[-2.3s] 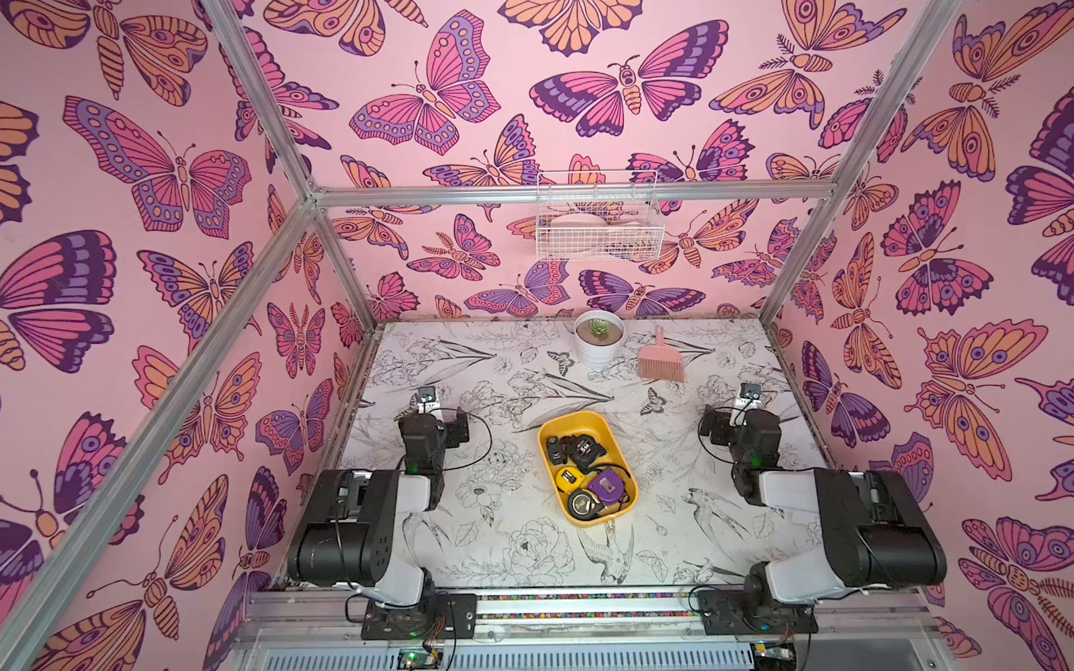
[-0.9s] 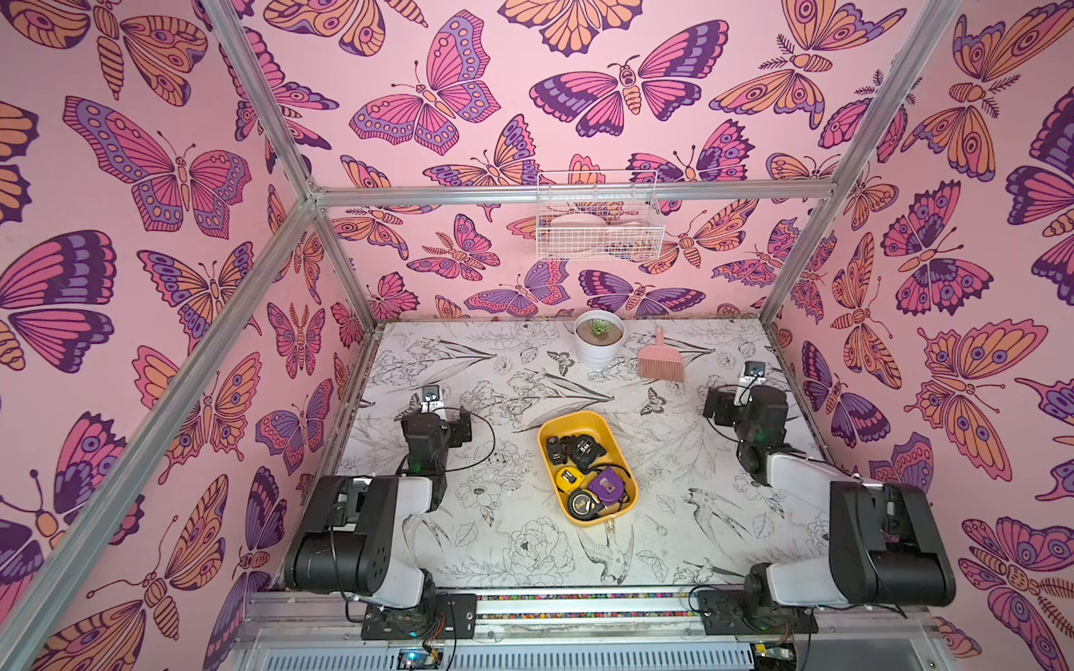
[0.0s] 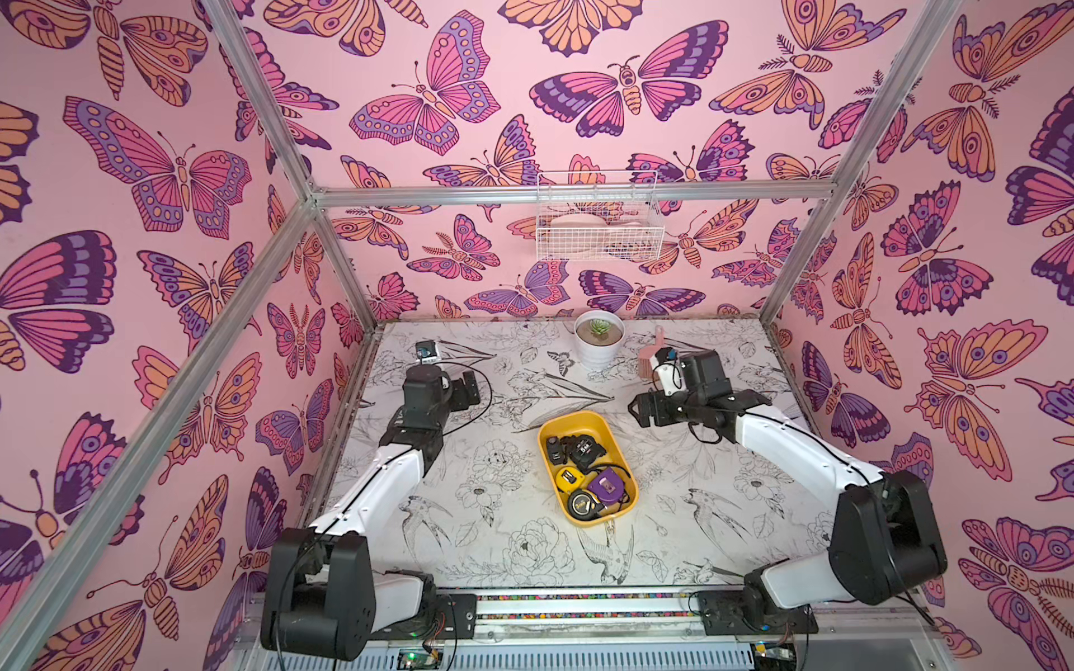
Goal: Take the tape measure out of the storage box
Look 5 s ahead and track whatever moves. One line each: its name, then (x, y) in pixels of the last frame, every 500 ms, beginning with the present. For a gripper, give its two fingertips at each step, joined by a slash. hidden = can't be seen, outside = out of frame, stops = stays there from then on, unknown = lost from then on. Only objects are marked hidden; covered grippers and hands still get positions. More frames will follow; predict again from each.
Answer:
yellow storage box: (587, 468) (587, 468) (587, 468) (587, 468) (587, 468) (596, 451) (594, 431) stops
black tape measure: (584, 450) (584, 450) (584, 450) (584, 450) (584, 450) (591, 436) (588, 416) stops
black tape measure with red label: (559, 450) (559, 450) (559, 450) (559, 450) (559, 450) (564, 440) (563, 420) stops
purple tape measure: (607, 486) (607, 486) (607, 486) (607, 486) (607, 486) (618, 463) (614, 440) stops
yellow tape measure: (569, 478) (569, 478) (569, 478) (569, 478) (569, 478) (582, 464) (581, 442) stops
round black and yellow tape measure: (582, 505) (582, 505) (582, 505) (582, 505) (582, 505) (600, 485) (598, 461) (592, 455) stops
robot's left gripper: (429, 381)/(471, 374) (501, 428)/(534, 412) (530, 433)/(548, 425) (539, 422)/(555, 417) (537, 436)/(558, 431) (543, 433)/(547, 432) (543, 404)/(546, 404) (521, 391)/(554, 392) (557, 399)/(590, 399) (571, 398)/(603, 409) (572, 402)/(603, 417)
robot's right gripper: (629, 408)/(664, 401) (610, 433)/(645, 419) (616, 431)/(652, 418) (621, 439)/(657, 427) (622, 442)/(658, 430) (623, 443)/(660, 431) (622, 444)/(659, 432) (621, 447)/(657, 435) (625, 438)/(663, 426) (639, 437)/(680, 427) (645, 437)/(686, 429)

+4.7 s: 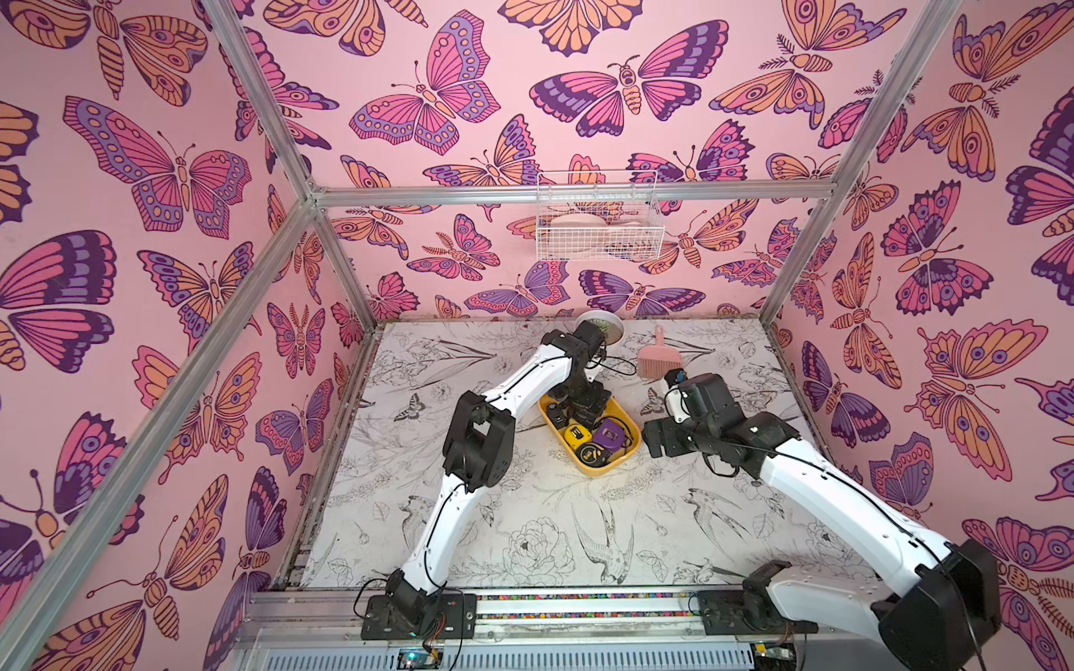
black tape measure: (586, 409) (586, 409) (586, 409) (588, 410) (591, 411) (599, 408) (602, 406) (604, 406) (616, 391) (675, 414) (689, 430)
robot's right gripper: (643, 435)/(684, 426) (646, 437)/(688, 429) (645, 440)/(686, 432) (631, 421)/(660, 428) (617, 397)/(633, 409) (607, 392)/(618, 404) (605, 394)/(609, 401) (603, 392)/(607, 400) (625, 380)/(629, 389) (684, 405)/(690, 415) (701, 416)/(708, 426)

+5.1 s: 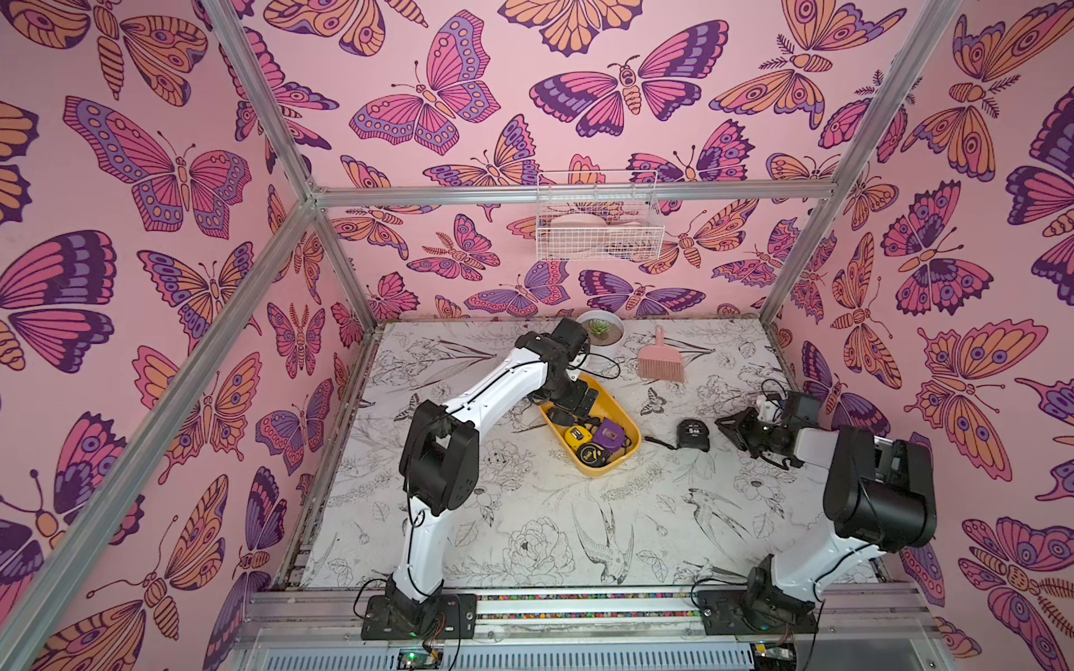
black tape measure with red label: (562, 416) (562, 416) (562, 416) (562, 415) (563, 412) (570, 409) (590, 405) (605, 406) (616, 407) (619, 406) (648, 399)
robot's left gripper: (551, 398)/(588, 413) (548, 398)/(585, 414) (548, 412)/(583, 430) (547, 410)/(579, 427) (547, 410)/(571, 422) (557, 408)/(582, 418) (578, 399)/(603, 409) (601, 393)/(625, 409) (601, 386)/(624, 403) (601, 388)/(624, 405) (583, 365)/(621, 387)
robot's right gripper: (715, 421)/(719, 427) (709, 405)/(722, 420) (678, 401)/(702, 415) (677, 403)/(701, 417) (676, 404)/(700, 417) (664, 396)/(682, 413) (634, 386)/(642, 411) (612, 382)/(616, 408) (601, 384)/(602, 402) (603, 386)/(603, 399) (622, 382)/(624, 394)

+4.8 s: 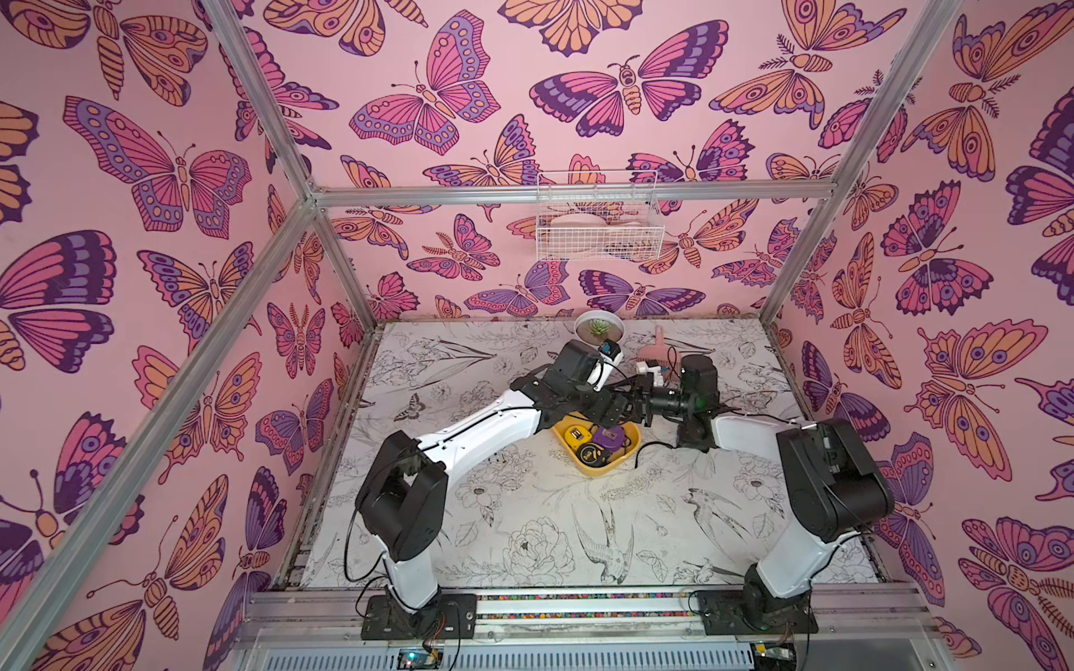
black tape measure with red label: (621, 406) (689, 388) (726, 403) (733, 422) (736, 429) stops
robot's left gripper: (589, 382)/(625, 405) (564, 362)/(604, 382) (565, 390)/(602, 410) (575, 392)/(610, 415) (586, 406)/(617, 432) (598, 424)/(627, 449) (590, 425)/(615, 446) (590, 425)/(612, 442) (589, 408)/(612, 426) (596, 418)/(618, 435) (597, 414)/(618, 431)
robot's right gripper: (604, 389)/(605, 402) (679, 374)/(681, 386) (723, 391)/(729, 403) (724, 408)/(739, 429) (749, 386)/(781, 414) (726, 393)/(762, 416) (727, 395)/(763, 418) (708, 401)/(739, 423) (654, 411)/(678, 430) (620, 399)/(636, 413) (605, 408)/(615, 418)

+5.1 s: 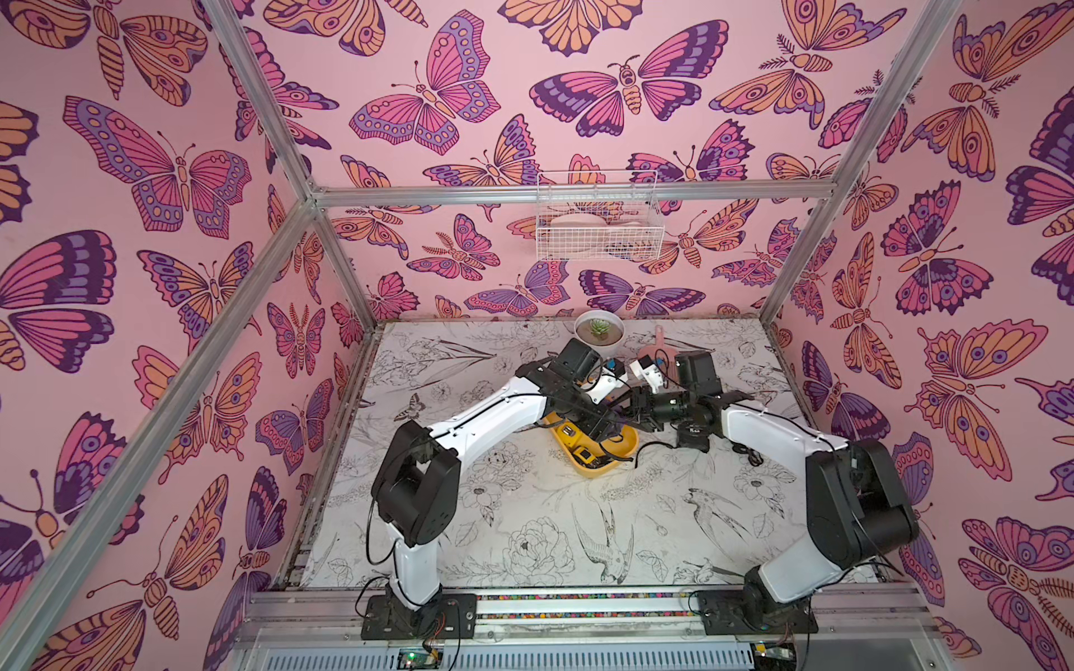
purple tape measure: (609, 416) (611, 415) (640, 400) (685, 390) (707, 392) (725, 396) stops
robot's left gripper: (597, 415)/(618, 432) (594, 414)/(619, 432) (576, 387)/(611, 410) (565, 405)/(600, 427) (564, 408)/(599, 429) (564, 412)/(598, 433) (569, 428)/(602, 451) (563, 415)/(597, 439) (558, 423)/(593, 444) (553, 429)/(584, 445) (563, 424)/(583, 434)
robot's right gripper: (604, 410)/(612, 417) (604, 410)/(609, 416) (635, 390)/(640, 397) (691, 379)/(695, 387) (716, 385)/(720, 394) (728, 386)/(733, 396) (728, 387)/(742, 409) (742, 371)/(767, 399) (723, 364)/(752, 386) stops

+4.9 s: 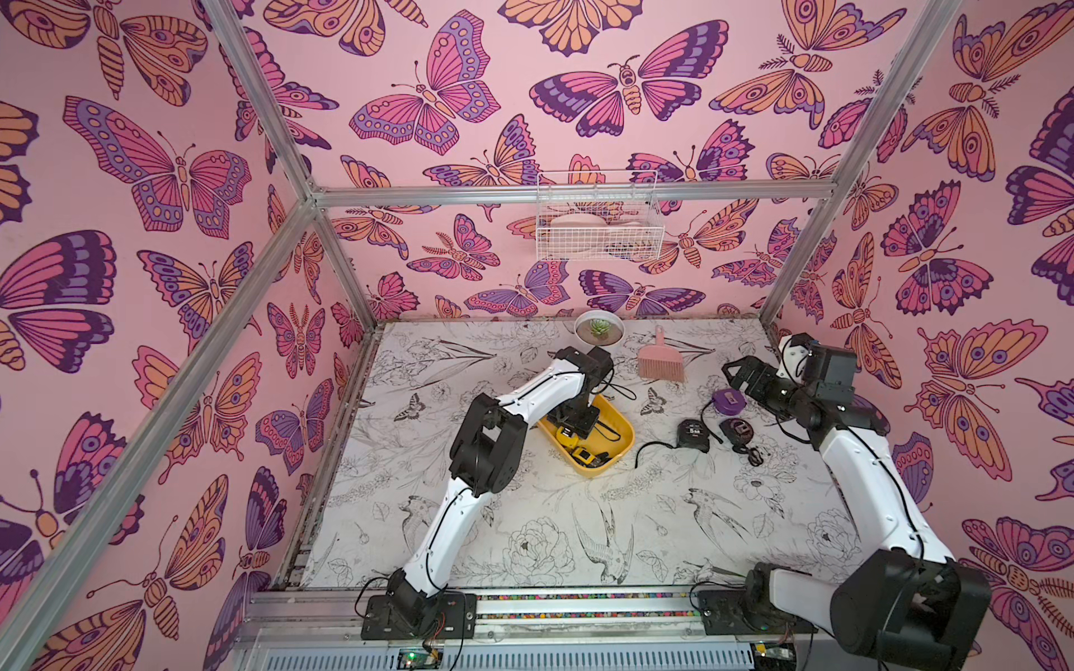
yellow tape measure: (567, 429) (569, 424) (571, 424) (571, 424) (573, 424) (594, 419) (606, 419) (609, 419) (614, 417) (649, 396) (663, 393)
robot's left gripper: (561, 428)/(581, 438) (562, 414)/(582, 423) (557, 415)/(587, 428) (559, 420)/(580, 429) (559, 426)/(579, 436) (585, 418)/(605, 430) (599, 418)/(617, 430) (601, 418)/(619, 430) (600, 414)/(621, 430) (583, 380)/(617, 402) (565, 401)/(600, 421)
robot's right gripper: (724, 367)/(755, 388) (718, 373)/(749, 394) (716, 373)/(747, 393) (716, 372)/(748, 392) (686, 385)/(712, 405) (626, 406)/(645, 420) (611, 411)/(623, 421) (606, 413)/(612, 419) (605, 411)/(609, 415) (634, 391)/(637, 396) (666, 379)/(669, 385)

